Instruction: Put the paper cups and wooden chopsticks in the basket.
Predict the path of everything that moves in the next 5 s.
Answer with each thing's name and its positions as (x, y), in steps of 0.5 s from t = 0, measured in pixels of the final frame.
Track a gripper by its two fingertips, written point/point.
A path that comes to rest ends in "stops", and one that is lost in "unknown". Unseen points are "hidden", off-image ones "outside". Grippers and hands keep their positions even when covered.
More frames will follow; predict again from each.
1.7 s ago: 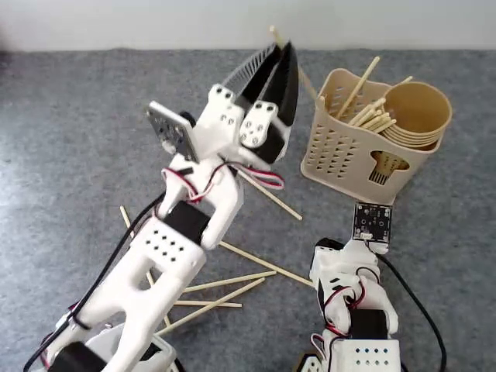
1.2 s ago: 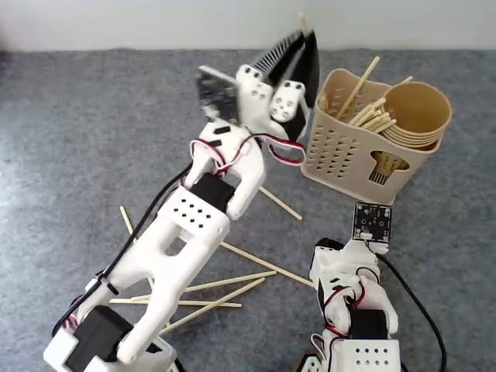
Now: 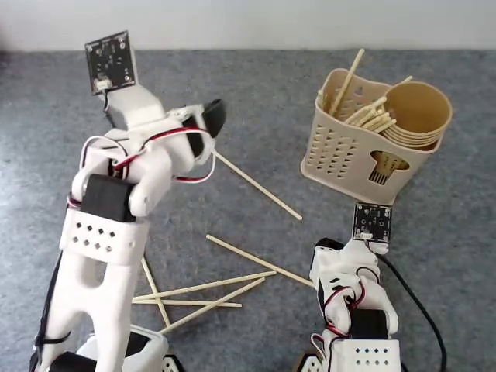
wooden chopstick: (254, 183) (254, 183) (254, 183) (254, 183) (256, 180) (266, 165) (275, 150) (283, 133) (278, 108) (248, 92) (219, 92)
left gripper: (208, 105)/(221, 100) (205, 121)/(220, 116) (203, 138)/(218, 133) (206, 148)/(219, 142) (215, 147)/(225, 141) (234, 125)/(243, 120) (253, 103)/(261, 100) (269, 79)/(277, 77) (266, 51)/(276, 49) (231, 32)/(241, 32) (195, 28)/(206, 28)

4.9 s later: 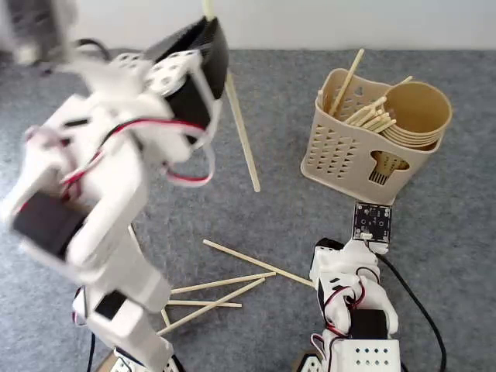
wooden chopstick: (229, 84) (181, 125) (155, 153) (216, 126) (276, 99) (309, 71) (324, 76) (336, 127) (335, 131) stops
left gripper: (205, 18)/(216, 18) (151, 69)/(164, 69) (120, 105)/(134, 106) (182, 83)/(195, 84) (244, 61)/(256, 62) (287, 36)/(297, 37) (309, 36)/(322, 38) (310, 58)/(337, 67) (185, 86)/(201, 87) (127, 149)/(140, 147) (97, 209)/(107, 206)

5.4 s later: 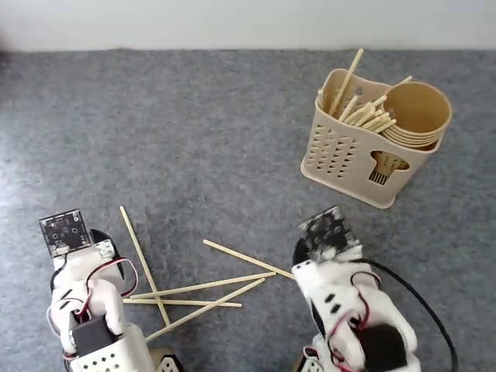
wooden chopstick: (266, 265) (266, 265) hidden hidden hidden (270, 268) (270, 268) (269, 269) (267, 271) (271, 271) (286, 255)
wooden chopstick: (203, 286) (203, 286) (205, 281) (207, 276) (225, 270) (254, 263) (253, 267) (253, 268) (253, 269) (260, 267) (280, 250)
wooden chopstick: (201, 312) (201, 312) (190, 312) (179, 312) (177, 309) (181, 305) stops
right gripper: (300, 239)/(308, 236) (258, 281)/(270, 267) (246, 284)/(255, 273) (234, 287)/(239, 280) (243, 283)/(247, 276) (267, 274)/(271, 267) (235, 259)/(245, 245) (224, 254)/(235, 241) (218, 251)/(227, 240) (223, 245)/(228, 239) (240, 219)/(247, 214)

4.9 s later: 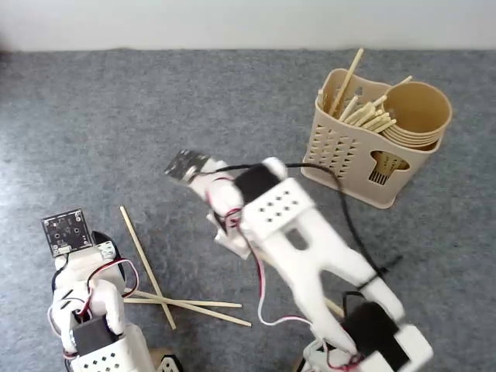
wooden chopstick: (277, 268) (322, 203) (353, 97) hidden hidden (354, 140) stops
wooden chopstick: (270, 263) (318, 198) (353, 91) hidden hidden (348, 137) stops
wooden chopstick: (181, 305) (181, 305) (181, 305) (181, 305) (181, 305) (181, 305) (181, 305) (181, 305) (181, 305) (181, 305) (207, 273)
left gripper: (85, 232)/(94, 231) (85, 232)/(94, 231) (85, 232)/(94, 231) (85, 232)/(94, 231) (85, 232)/(94, 231) (74, 234)/(83, 232) (63, 236)/(72, 234) stops
right gripper: (229, 236)/(235, 230) (284, 152)/(295, 147) (343, 47)/(360, 46) (351, 34)/(377, 36) (359, 21)/(395, 25) (307, 99)/(340, 95) (253, 223)/(273, 210) (230, 299)/(244, 283) (212, 321)/(224, 304) (212, 315)/(219, 304) (222, 298)/(229, 285)

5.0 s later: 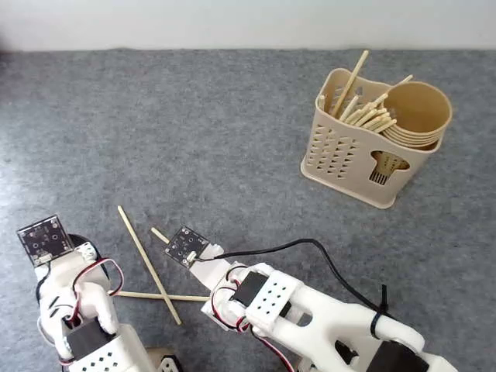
wooden chopstick: (207, 273) (206, 274) (209, 276) (253, 259) (270, 261) (270, 261) (269, 261) (267, 261) (261, 261) (255, 260) (250, 260)
wooden chopstick: (170, 297) (172, 294) (191, 276) (242, 253) (253, 255) (253, 255) (253, 255) (253, 255) (258, 236) (264, 218) (280, 185)
right gripper: (222, 298)/(229, 285) (219, 305)/(228, 288) (224, 297)/(229, 290) (260, 276)/(267, 270) (273, 288)/(290, 275) (246, 263)/(263, 251) (238, 246)/(251, 236) (230, 229)/(240, 222) (236, 207)/(246, 200) (242, 185)/(252, 179) (262, 147)/(272, 142)

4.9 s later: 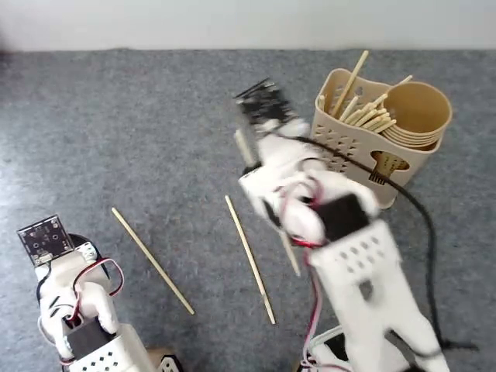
wooden chopstick: (250, 260) (250, 260) (250, 260) (250, 260) (250, 260) (250, 260) (250, 260) (255, 261) (265, 243) (299, 170) (346, 81)
wooden chopstick: (268, 203) (328, 112) (360, 59) (352, 76) (347, 117) (345, 133) (345, 133) (345, 133) (345, 133) (345, 133) hidden
right gripper: (247, 167)/(257, 162) (320, 67)/(332, 65) (358, 16)/(371, 15) (333, 61)/(347, 58) (291, 140)/(309, 133) (249, 199)/(266, 191) (231, 222)/(245, 214) (233, 223)/(242, 218) (243, 203)/(251, 199) (290, 128)/(302, 125) (349, 37)/(363, 36)

